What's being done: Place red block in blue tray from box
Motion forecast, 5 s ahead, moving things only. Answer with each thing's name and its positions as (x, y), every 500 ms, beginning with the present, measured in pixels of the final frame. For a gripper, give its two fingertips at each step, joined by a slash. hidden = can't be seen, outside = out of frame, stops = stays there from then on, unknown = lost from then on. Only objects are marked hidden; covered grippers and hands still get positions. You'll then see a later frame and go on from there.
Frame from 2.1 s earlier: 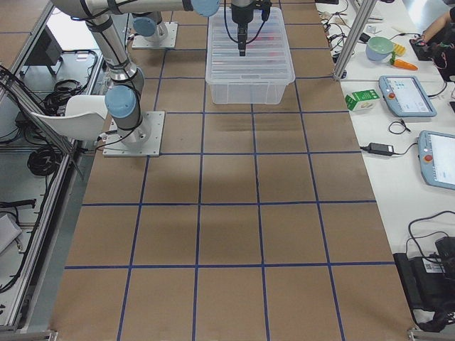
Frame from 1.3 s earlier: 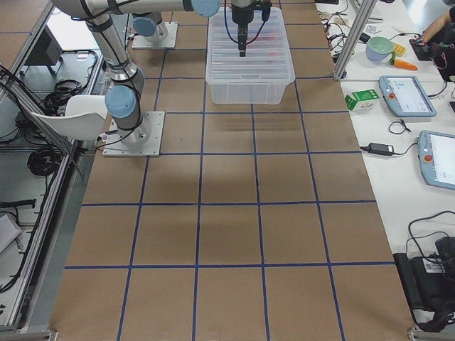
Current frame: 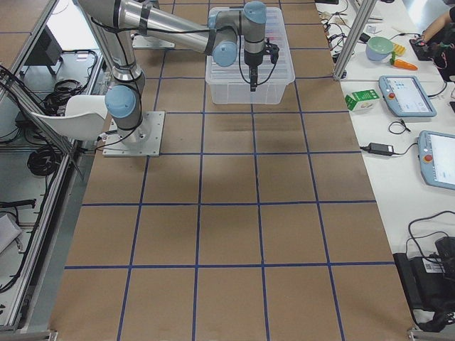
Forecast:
clear plastic box lid: (248, 43) (249, 43) (249, 49) (249, 59) (249, 69) (249, 75) stops
left gripper: (253, 91)/(253, 84) (254, 96)/(254, 88) (255, 105)/(255, 98) (256, 119)/(256, 111) (257, 132)/(257, 124) (257, 139)/(257, 131) (257, 140)/(257, 131) (254, 123)/(254, 114) (251, 104)/(251, 95) (251, 86)/(251, 78) (251, 69)/(251, 62)
right gripper: outside outside outside outside outside outside (251, 22)/(251, 17) (251, 29)/(251, 24) (251, 34)/(251, 29) stops

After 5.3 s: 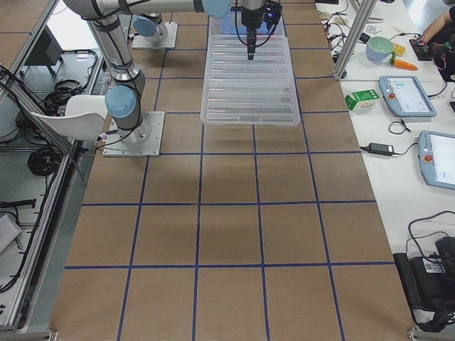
left gripper: (251, 60)/(251, 53) (251, 59)/(251, 53) (251, 59)/(251, 53) (252, 59)/(252, 53) (251, 59)/(251, 53) (251, 60)/(251, 53) (251, 70)/(251, 63) (251, 93)/(251, 86) (250, 116)/(250, 108) (250, 132)/(250, 123) (249, 134)/(249, 126)
right gripper: (251, 34)/(251, 31) (251, 29)/(251, 26) (251, 25)/(251, 22) (251, 20)/(251, 17) outside outside outside outside outside outside outside

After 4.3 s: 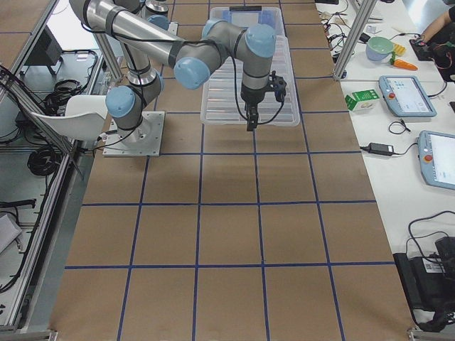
clear plastic box lid: (250, 76) (250, 74) (250, 71) (250, 68) (249, 59) (249, 51) (249, 45) stops
left gripper: (250, 131)/(250, 122) (249, 133)/(249, 125) (248, 136)/(248, 127) (248, 135)/(248, 127) (250, 122)/(250, 115) (250, 111)/(250, 104) (250, 103)/(250, 96) (251, 97)/(251, 90) (255, 86)/(255, 79) (250, 73)/(250, 66) (244, 60)/(244, 54)

